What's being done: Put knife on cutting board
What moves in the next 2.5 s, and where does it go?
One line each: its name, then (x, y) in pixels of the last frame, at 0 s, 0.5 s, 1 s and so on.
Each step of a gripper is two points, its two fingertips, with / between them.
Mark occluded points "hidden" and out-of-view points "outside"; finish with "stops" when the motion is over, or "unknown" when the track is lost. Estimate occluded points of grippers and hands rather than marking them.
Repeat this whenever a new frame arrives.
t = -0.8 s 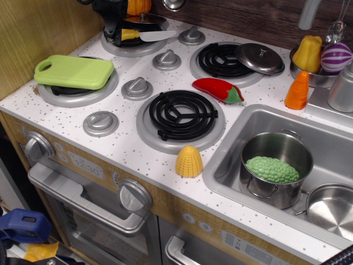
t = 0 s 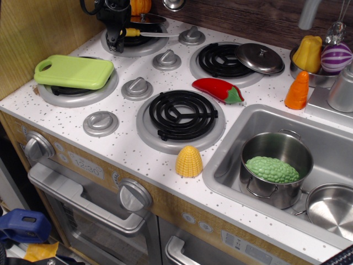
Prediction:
toy knife with yellow handle: (142, 34) (143, 34) (143, 34) (144, 33) (146, 40) (124, 36)
black gripper: (117, 52)/(121, 44) (115, 49)/(120, 42) (113, 45)/(119, 40) (113, 43)/(119, 39) (113, 47)/(119, 43) (89, 40)/(96, 36)

